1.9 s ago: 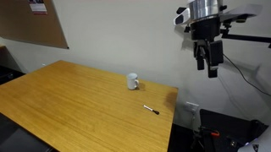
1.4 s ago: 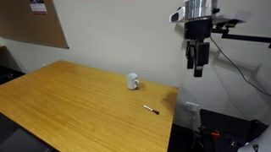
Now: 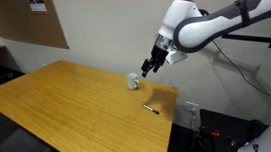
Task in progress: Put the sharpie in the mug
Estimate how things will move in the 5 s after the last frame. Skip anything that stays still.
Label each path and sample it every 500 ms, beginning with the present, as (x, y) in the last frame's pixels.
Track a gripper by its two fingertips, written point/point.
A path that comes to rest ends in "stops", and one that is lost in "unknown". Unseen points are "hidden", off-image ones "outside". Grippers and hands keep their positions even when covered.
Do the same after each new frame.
gripper: (154, 72)/(144, 76) (155, 77)/(146, 81) (155, 77)/(145, 82) (154, 87)/(145, 92) (153, 91)/(145, 97) (151, 94)/(144, 100) (153, 98)/(145, 104) (154, 100)/(147, 107) (153, 100)/(147, 107) (153, 101)/(146, 109) (151, 104)/(147, 109)

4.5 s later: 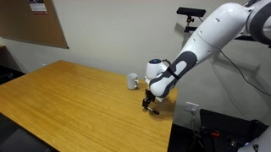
black and white sharpie marker: (151, 110) (151, 110) (151, 110) (152, 109) (151, 108) (146, 103) (141, 96) (139, 90) hidden hidden hidden
gripper: (153, 101)/(146, 109) (151, 103)/(146, 109) (150, 104)/(147, 108) (149, 106)/(147, 107) (147, 106)/(147, 107) (143, 99)/(142, 100) (139, 91)/(138, 92) (137, 85)/(136, 85) (136, 82)/(135, 83) (135, 79)/(134, 80) (136, 76)/(134, 76)

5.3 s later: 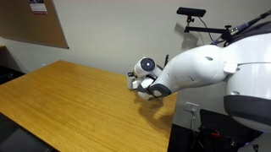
black and white sharpie marker: hidden (135, 76) (134, 73) (134, 70) (134, 68) (133, 69) (131, 77) (131, 79) (131, 79) hidden hidden
gripper: (136, 74)/(135, 75) (135, 72)/(133, 72) (135, 70)/(133, 70) (135, 65)/(134, 65) (135, 62)/(134, 62) (135, 62)/(134, 62) (138, 63)/(131, 62) (139, 63)/(129, 62) (139, 64)/(128, 63) (139, 68)/(127, 68) (137, 74)/(125, 75)

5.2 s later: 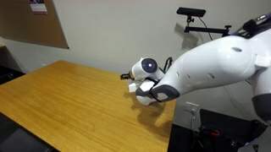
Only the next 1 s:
gripper: (136, 76)/(124, 77) (136, 78)/(126, 83) (140, 83)/(131, 90)

